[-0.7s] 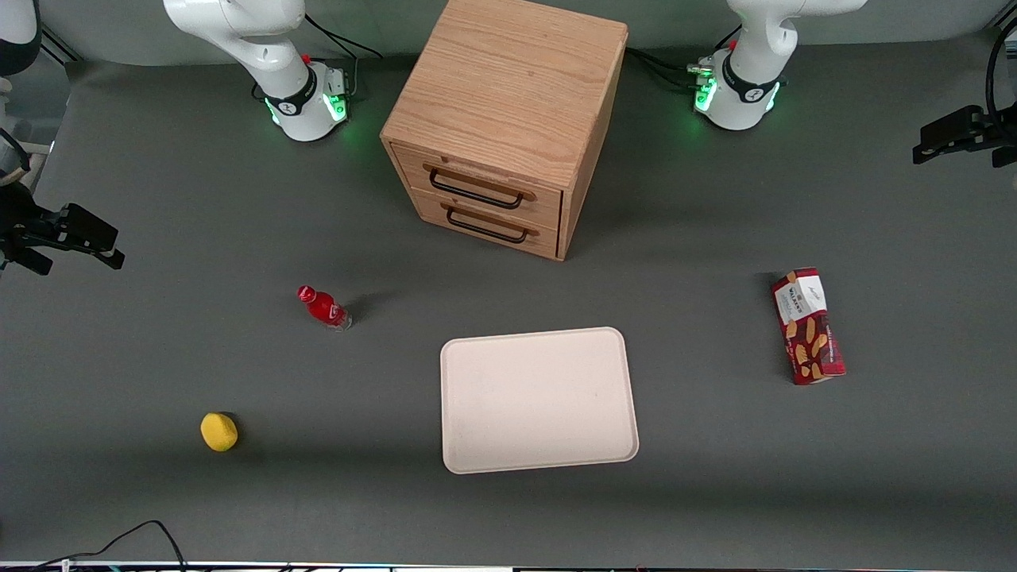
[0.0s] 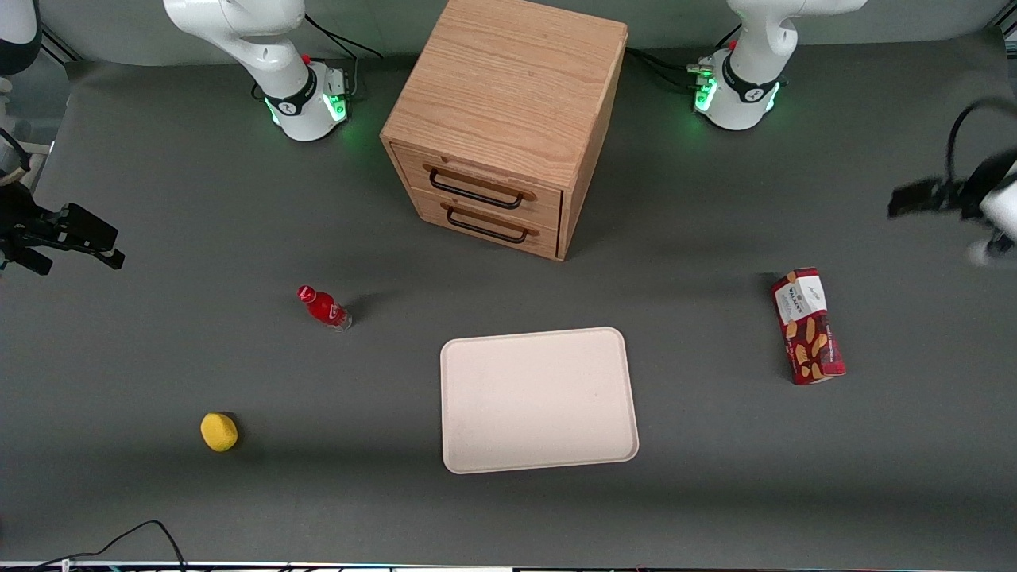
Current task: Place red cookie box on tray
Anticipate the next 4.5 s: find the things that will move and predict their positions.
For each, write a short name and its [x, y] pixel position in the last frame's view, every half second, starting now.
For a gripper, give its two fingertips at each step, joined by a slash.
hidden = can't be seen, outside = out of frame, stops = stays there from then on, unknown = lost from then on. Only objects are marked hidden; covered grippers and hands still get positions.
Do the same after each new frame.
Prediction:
red cookie box: [807, 326] [808, 326] [810, 326] [826, 316] [839, 299] [704, 318] [658, 349] [619, 381] stops
right gripper: [888, 211]/[893, 195] [851, 256]/[857, 245] [813, 300]/[820, 294] [810, 314]/[818, 311] [826, 297]/[833, 294] [687, 312]/[692, 306] [644, 343]/[647, 339] [608, 376]/[609, 373] [671, 338]/[675, 333] [804, 258]/[809, 245]

